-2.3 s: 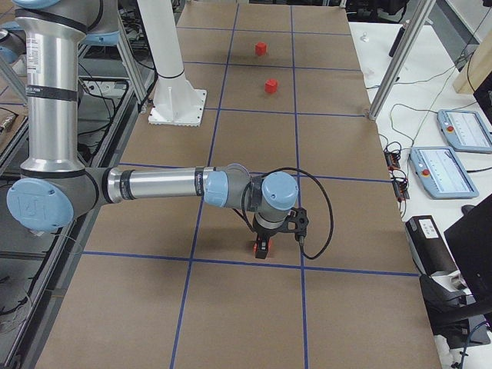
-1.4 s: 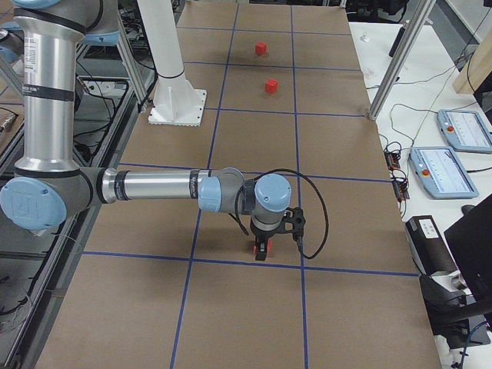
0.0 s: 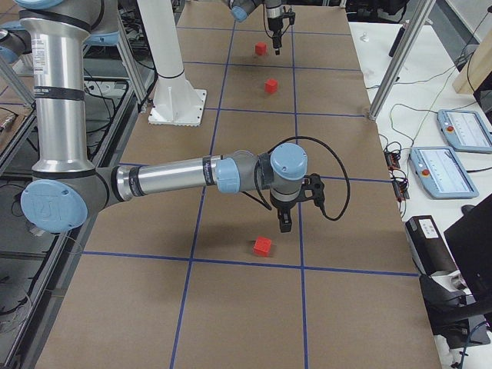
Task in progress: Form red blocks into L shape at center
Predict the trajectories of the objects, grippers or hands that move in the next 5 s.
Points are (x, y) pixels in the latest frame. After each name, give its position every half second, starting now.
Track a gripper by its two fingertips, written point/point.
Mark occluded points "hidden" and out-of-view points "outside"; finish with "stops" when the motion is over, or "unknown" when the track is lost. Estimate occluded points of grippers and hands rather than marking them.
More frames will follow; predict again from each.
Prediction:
red block: (271, 86) (271, 86) (271, 86) (271, 86) (271, 86) (271, 86) (271, 86) (271, 87) (275, 94) (279, 100) (281, 105)
robot's left gripper: (279, 48)/(277, 55) (273, 67)/(270, 75) (272, 74)/(268, 83) (273, 76)/(269, 85) (273, 79)/(270, 87) (271, 81)/(267, 89) (271, 82)/(267, 90) (272, 84)/(269, 90) (276, 85)/(274, 91) (281, 97)/(281, 103) (280, 102)/(281, 108)

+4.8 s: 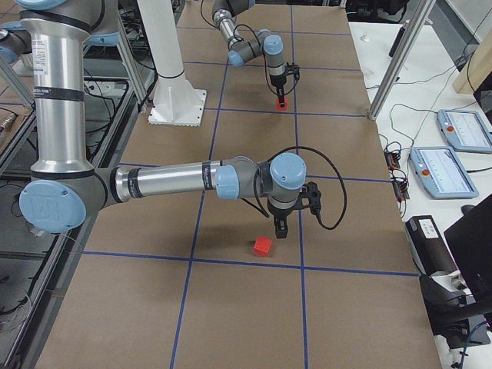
red block: (262, 246) (262, 246) (262, 246) (262, 246) (262, 246) (262, 246) (262, 246) (262, 246) (262, 246) (266, 229) (275, 196)
robot's left gripper: (281, 100)/(282, 107) (279, 103)/(280, 110) (279, 101)/(280, 110) (285, 91)/(286, 101) (288, 81)/(290, 90) (287, 81)/(290, 90) (288, 80)/(290, 89) (288, 79)/(291, 88) (289, 79)/(291, 88) (289, 78)/(292, 87) (292, 63)/(294, 72)
robot's right gripper: (276, 206)/(279, 232) (276, 206)/(279, 232) (275, 206)/(279, 232) (273, 214)/(277, 240) (264, 240)/(265, 267) (265, 234)/(261, 258) (263, 232)/(260, 256) (263, 231)/(260, 254) (263, 234)/(259, 256) (266, 236)/(262, 251) (277, 207)/(276, 220)

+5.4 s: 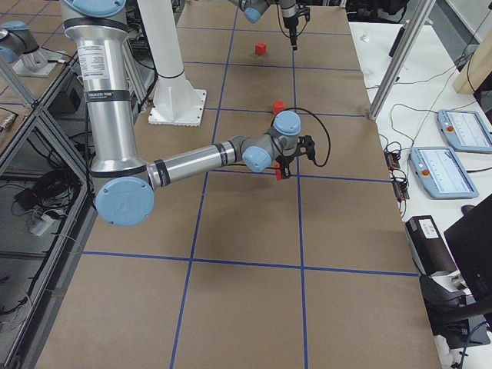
red block: (281, 171) (271, 144) (261, 117) (257, 103) (262, 104) (266, 106) (268, 107) stops
robot's left gripper: (294, 42)/(294, 52) (296, 28)/(294, 38) stops
robot's right gripper: (281, 168)/(283, 179) (268, 129)/(271, 137) (256, 105)/(257, 112) (257, 96)/(257, 103) (261, 99)/(261, 106) (266, 101)/(266, 108) (268, 103)/(268, 110) (270, 104)/(270, 111) (270, 104)/(270, 111) (272, 101)/(272, 111) (277, 95)/(276, 108)

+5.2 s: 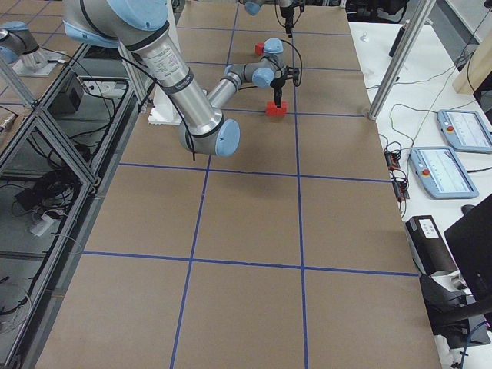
robot's left gripper: (289, 28)/(287, 37) (279, 28)/(277, 36) (269, 39)/(265, 46) (265, 40)/(259, 47) (264, 41)/(258, 48) (264, 42)/(258, 49) (265, 44)/(260, 51) (265, 44)/(259, 52) (264, 44)/(259, 51) (263, 46)/(259, 51) (265, 44)/(262, 48)
robot's right gripper: (281, 94)/(280, 108) (292, 107)/(292, 121) (299, 126)/(302, 141) (299, 129)/(302, 145) stops

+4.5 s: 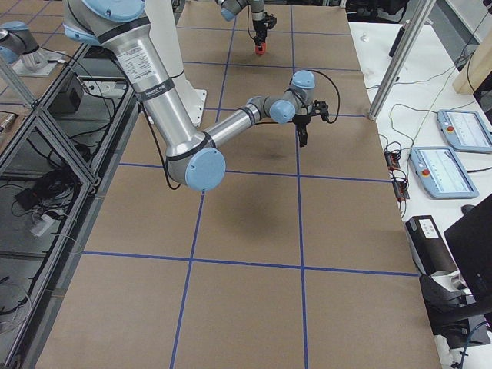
red block: (261, 48) (269, 48) (277, 47) (282, 57) (285, 70) hidden hidden hidden hidden hidden hidden
robot's left gripper: (262, 46)/(259, 51) (265, 44)/(263, 48) (278, 44)/(279, 48) (283, 57)/(290, 60) (280, 68)/(289, 70) (272, 78)/(281, 79) (269, 90)/(279, 91) (271, 91)/(281, 92) (278, 93)/(287, 93) (277, 96)/(287, 96) (274, 97)/(283, 98)
robot's right gripper: (298, 131)/(301, 146) (298, 131)/(301, 145) (300, 130)/(303, 145) (301, 129)/(304, 144) (296, 129)/(299, 145) (283, 120)/(287, 136) (273, 121)/(277, 135) (276, 120)/(281, 134) stops

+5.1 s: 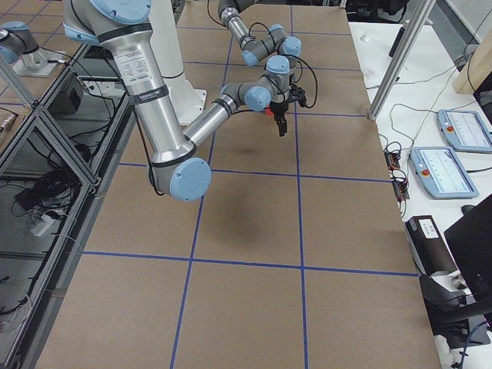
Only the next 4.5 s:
robot's left gripper: (274, 97)/(283, 98) (274, 97)/(283, 98) (274, 97)/(283, 98) (275, 98)/(284, 98) (275, 98)/(284, 99) (274, 98)/(284, 99) (273, 98)/(283, 99) (271, 97)/(287, 99) (276, 91)/(292, 93) (282, 68)/(296, 74)

